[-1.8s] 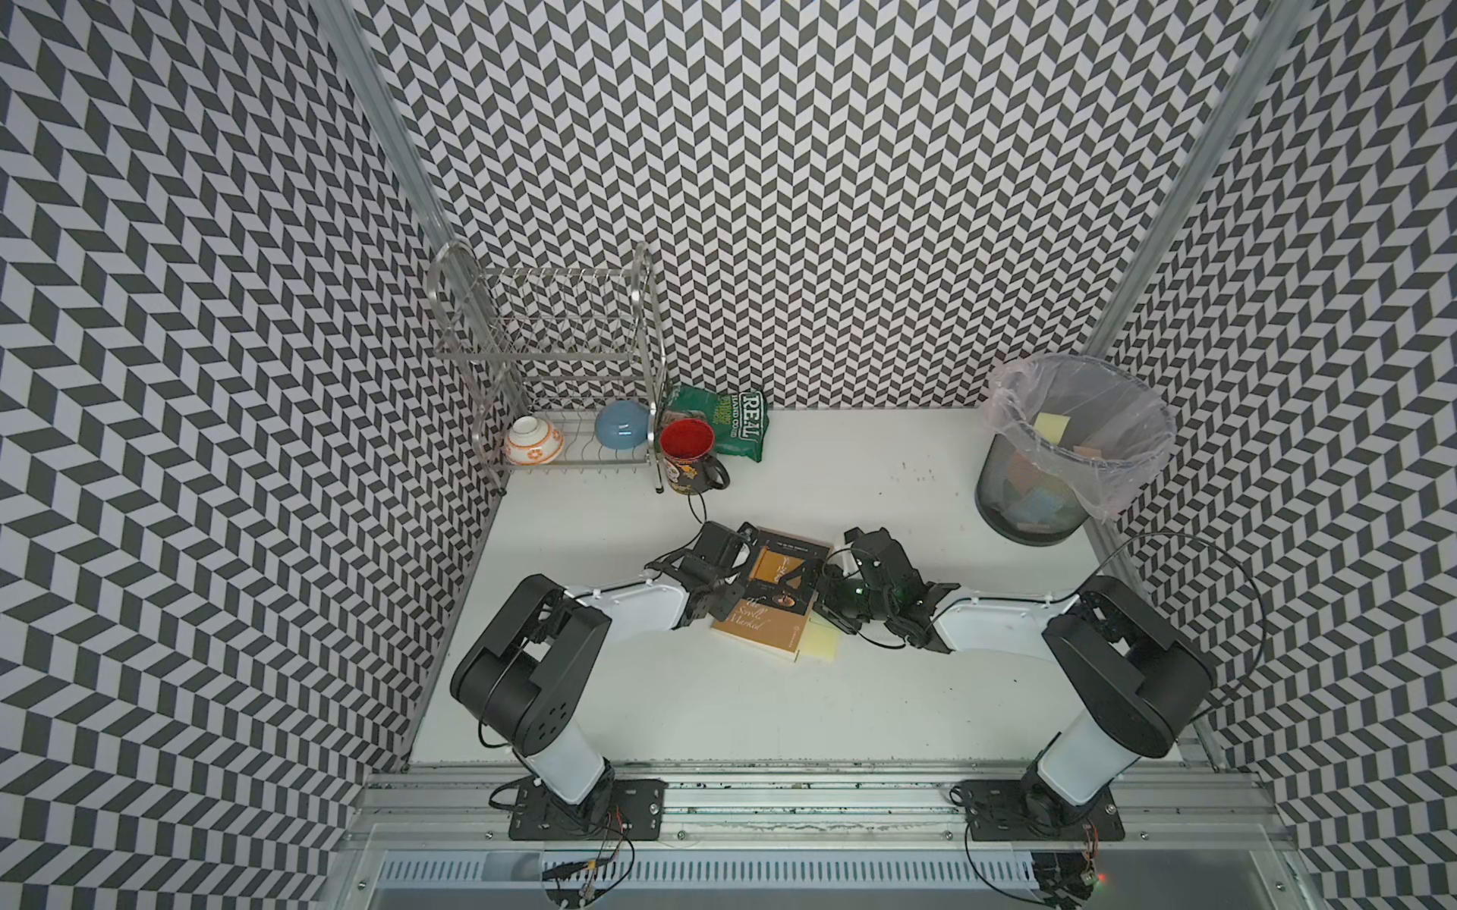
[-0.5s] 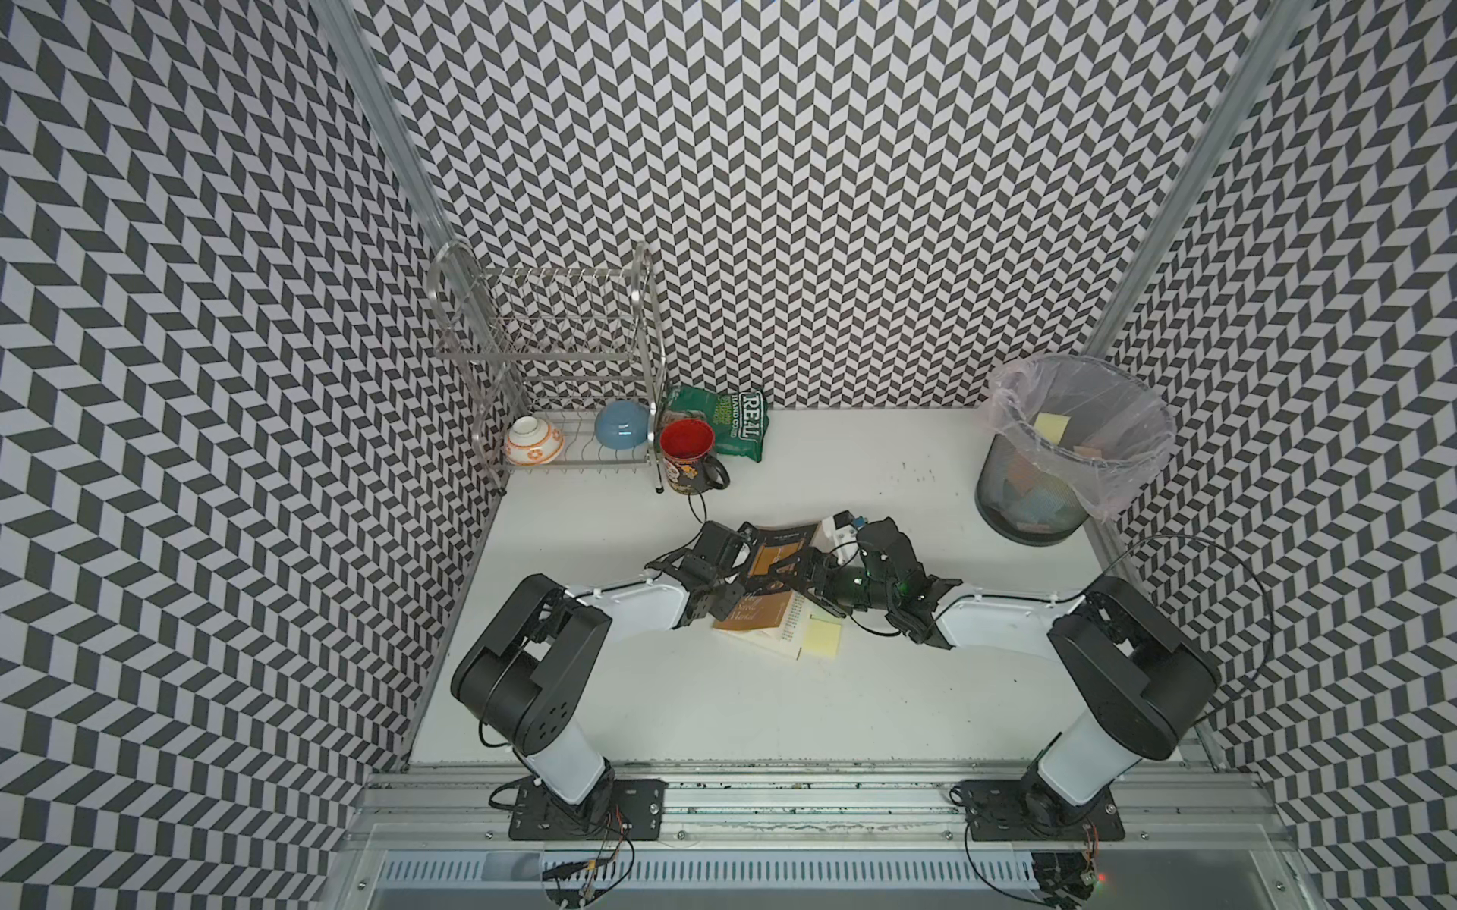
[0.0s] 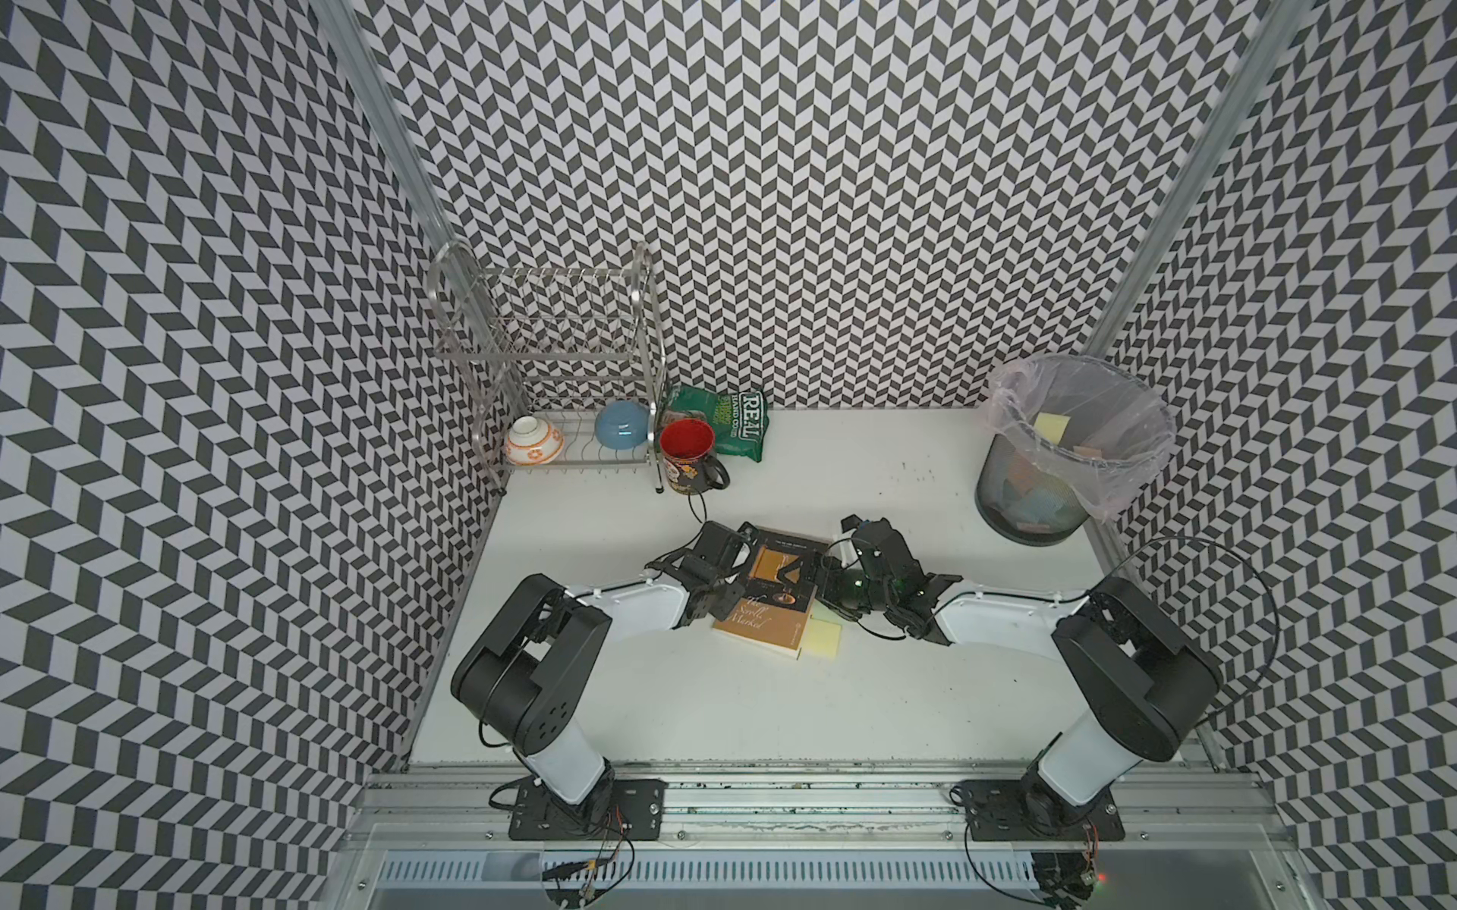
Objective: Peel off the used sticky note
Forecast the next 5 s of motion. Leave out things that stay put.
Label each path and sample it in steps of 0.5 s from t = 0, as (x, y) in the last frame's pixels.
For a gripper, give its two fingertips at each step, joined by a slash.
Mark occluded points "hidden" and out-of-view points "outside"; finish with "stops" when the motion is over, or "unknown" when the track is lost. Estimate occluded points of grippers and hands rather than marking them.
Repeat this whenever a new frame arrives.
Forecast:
robot's right gripper: (778, 575)/(813, 594) (780, 578)/(816, 597) (780, 581)/(816, 600) (775, 576)/(809, 595) (772, 574)/(801, 593) (770, 569)/(790, 585) (772, 560)/(786, 573) (788, 562)/(812, 579) (789, 581)/(821, 599) stops

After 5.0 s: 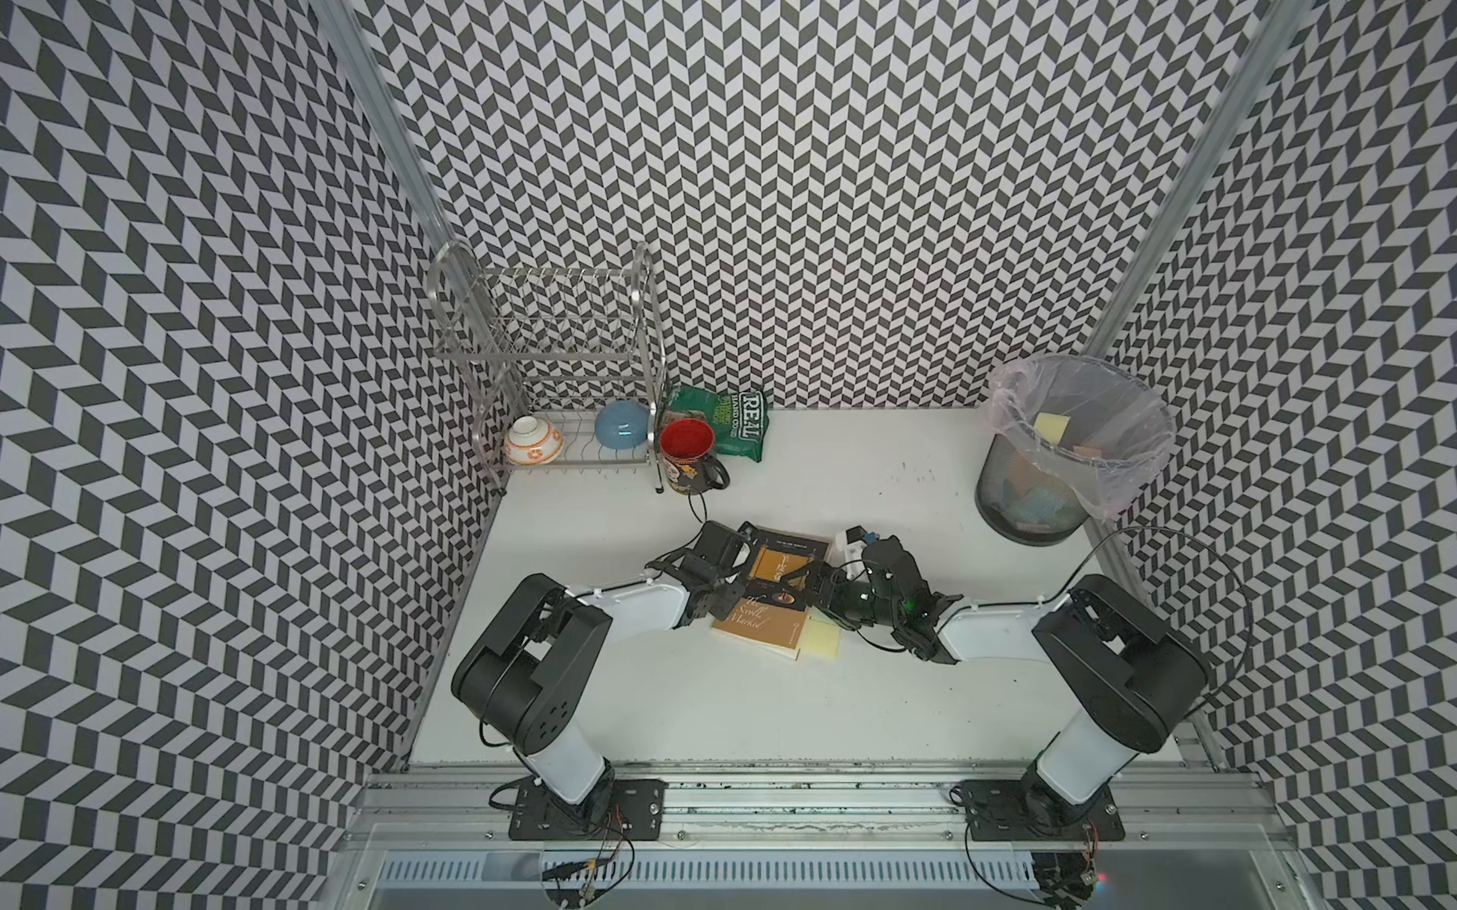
robot's left gripper: (715, 577)/(726, 586) (715, 577)/(726, 586) (715, 577)/(726, 586) (715, 577)/(726, 586) (715, 578)/(726, 587) (721, 570)/(738, 589) (742, 580)/(771, 635) (750, 594)/(776, 652) (759, 589)/(785, 646) (764, 599)/(771, 613) (741, 587)/(742, 589)
robot's right gripper: (780, 582)/(810, 601) (774, 570)/(797, 589) (776, 572)/(792, 591) (777, 578)/(790, 598) (774, 574)/(791, 589) (777, 559)/(794, 571) (780, 560)/(784, 563) (775, 556)/(779, 559) (774, 554)/(778, 558) (774, 552)/(779, 557) (807, 515)/(829, 536)

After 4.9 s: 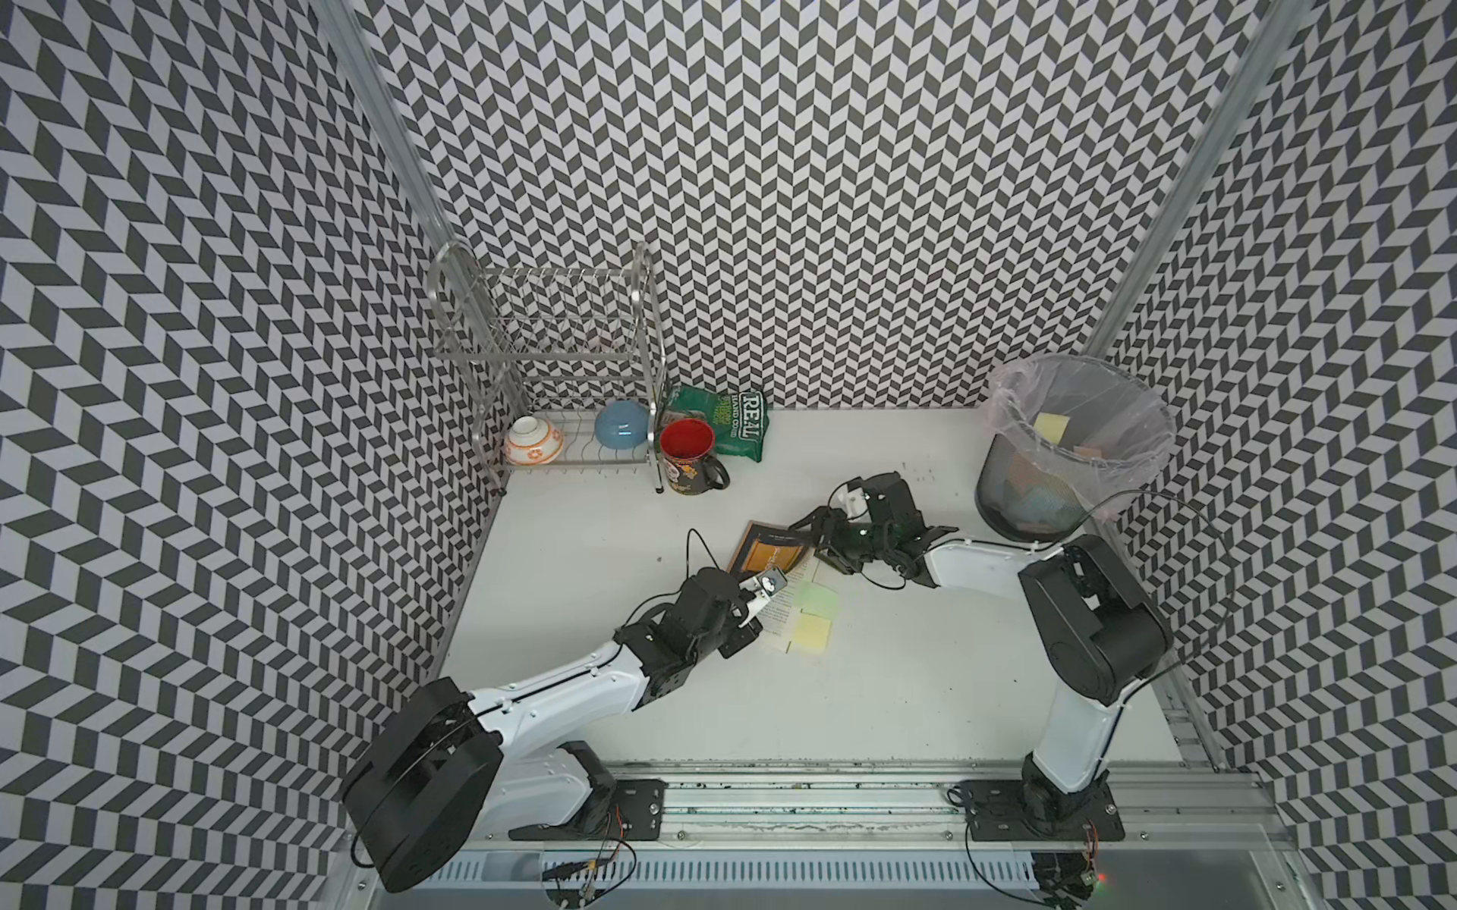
orange and black paperback book: (767, 585) (743, 581) (724, 578) stops
yellow sticky note: (811, 635) (788, 628) (769, 623) stops
green sticky note: (817, 601) (792, 596) (772, 592) (772, 593) (772, 594) (771, 593) (770, 592) (773, 585) (822, 531) (931, 391) hidden
robot's left gripper: (749, 593)/(750, 594) (711, 576)/(713, 577) (684, 574)/(686, 575) stops
robot's right gripper: (790, 529)/(812, 549) (824, 574)/(848, 591) (781, 587)/(806, 598) (765, 562)/(790, 559) (760, 580)/(781, 572) (761, 594)/(774, 588) (772, 599)/(780, 598) (781, 590)/(782, 590) (818, 575)/(820, 575) (993, 385)/(995, 386) (1080, 398)/(1097, 408)

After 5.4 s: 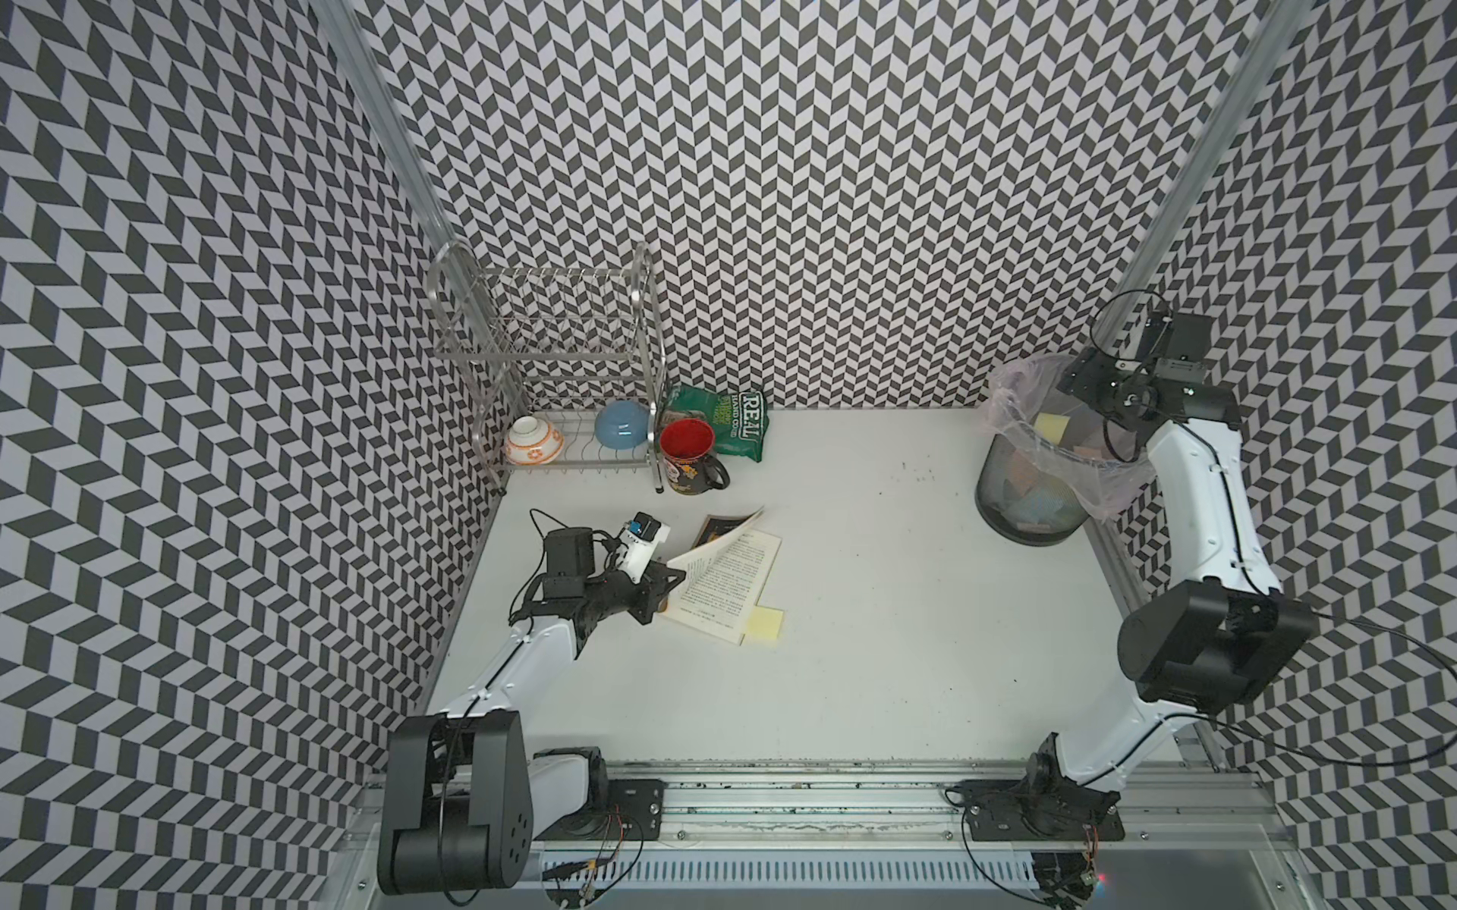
robot's left gripper: (680, 572)/(681, 573) (675, 570)/(685, 578) (641, 533)/(674, 557) (628, 557)/(662, 567) (635, 561)/(669, 571) (636, 559)/(670, 569) (639, 559)/(671, 569) (640, 559)/(671, 568) (640, 559)/(671, 568) (640, 558)/(672, 568) (643, 545)/(684, 573)
robot's right gripper: (1066, 371)/(1109, 396) (873, 464)/(908, 471) (767, 615)/(797, 614) (726, 624)/(755, 632) (714, 619)/(743, 629) (713, 619)/(743, 629) (711, 615)/(740, 628) (707, 606)/(735, 620) (711, 603)/(737, 617) (720, 601)/(730, 608) (724, 601)/(726, 602)

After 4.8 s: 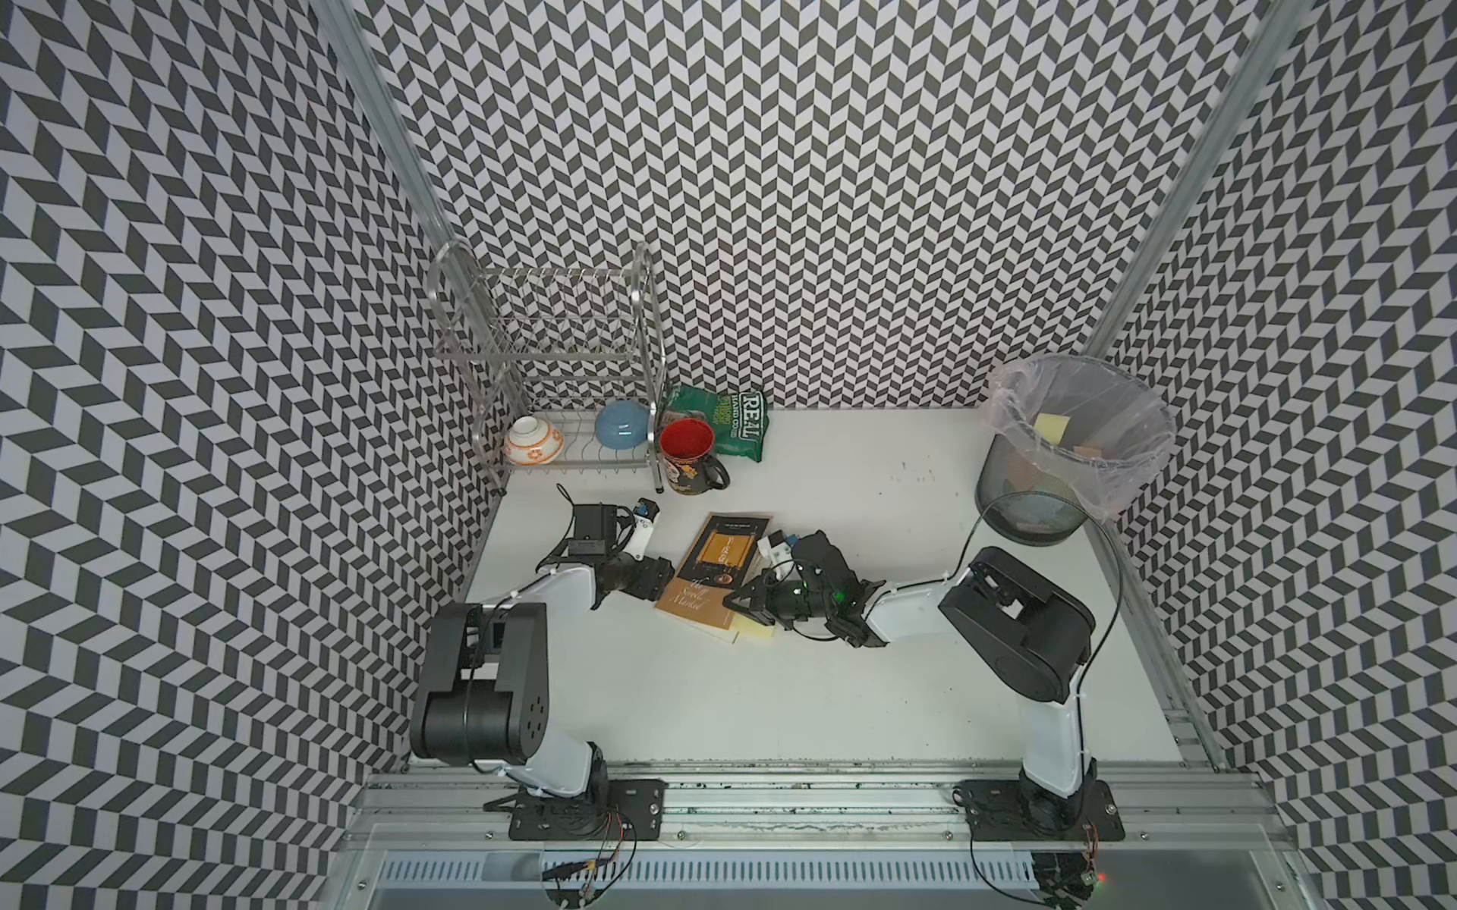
robot's left gripper: (635, 559)/(671, 572) (690, 587)/(720, 638) (680, 579)/(714, 626) (680, 580)/(714, 627) (679, 579)/(713, 624) (686, 587)/(710, 620) (684, 580)/(717, 626) (688, 587)/(710, 617) (700, 607)/(701, 608) (707, 609)/(708, 611) (699, 599)/(700, 600)
robot's right gripper: (724, 601)/(726, 602) (722, 600)/(724, 601) (721, 599)/(722, 600) (720, 599)/(722, 600) (720, 600)/(721, 601) (719, 597)/(720, 598) (719, 597)/(720, 599) (719, 596)/(720, 598) (715, 593)/(724, 602) (748, 560)/(766, 577) (781, 616)/(805, 627)

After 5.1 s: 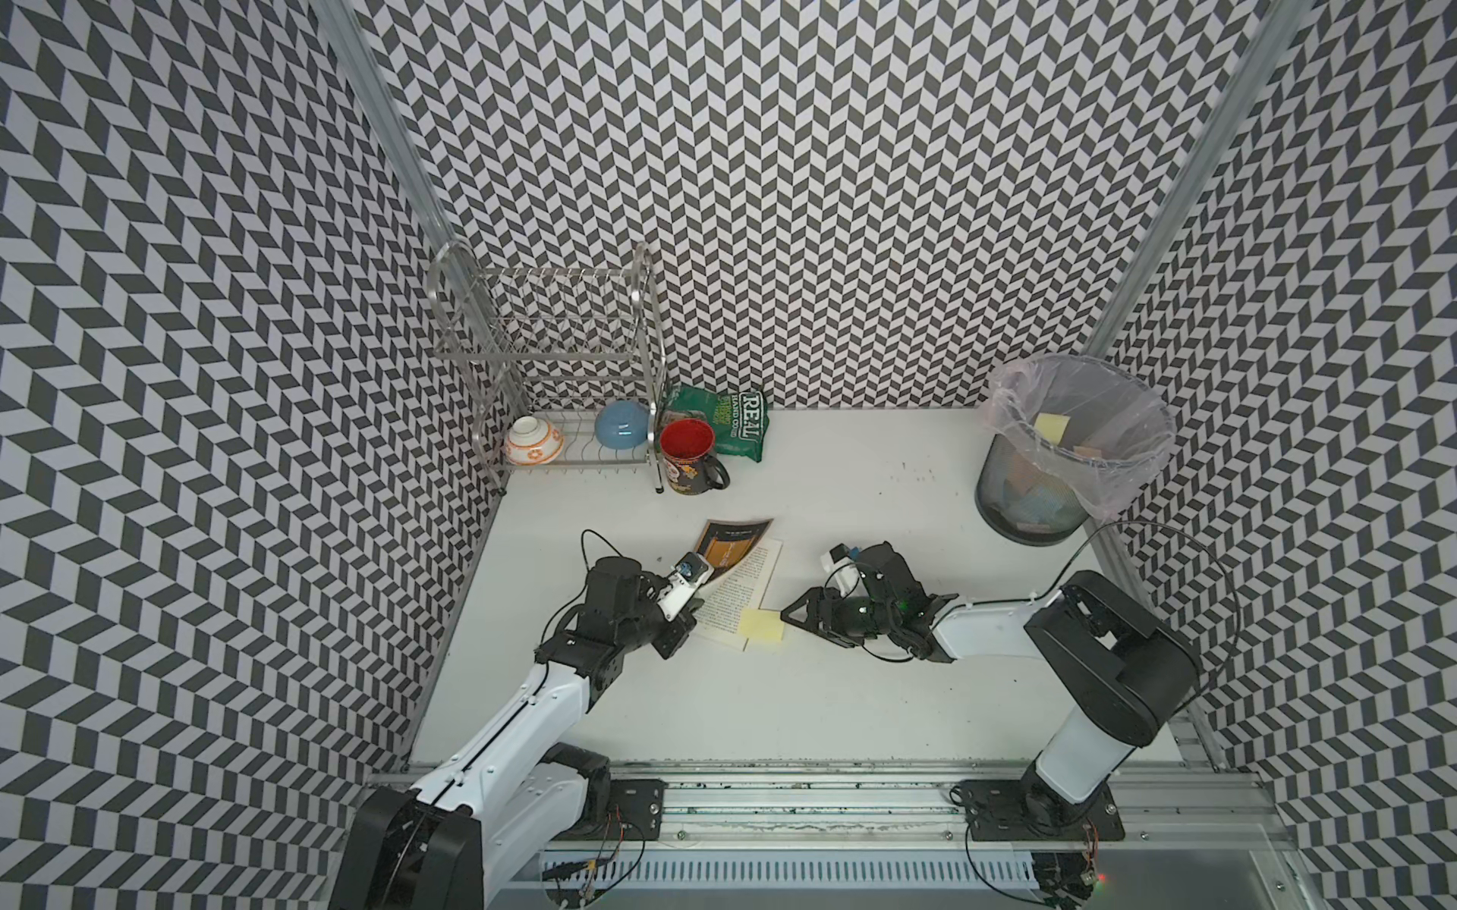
orange and black paperback book: (728, 582) (728, 582) (735, 584) (742, 592) (746, 598) (753, 598) (751, 598) (751, 598) (755, 600) (764, 602) (767, 603)
yellow sticky note: (760, 626) (763, 624) (778, 615) (819, 598) (878, 559) (1009, 417) (1108, 368) (1056, 395) (1031, 407) stops
robot's left gripper: (698, 599)/(699, 601) (694, 596)/(696, 597) (685, 588)/(687, 589) (691, 589)/(692, 590) (697, 597)/(698, 599) (714, 585)/(741, 629) (669, 545)/(699, 566) (657, 575)/(686, 593) (677, 591)/(704, 615) (674, 554)/(708, 582) (592, 551)/(648, 560)
robot's right gripper: (781, 617)/(804, 627) (765, 636)/(776, 640) (793, 626)/(794, 627) (830, 611)/(831, 612) (874, 585)/(875, 585) (1014, 434)/(1015, 435) (1111, 386)/(1113, 388) (1077, 383)/(1109, 408) (1014, 390)/(1047, 411) (926, 501)/(960, 508) (917, 548)/(977, 548)

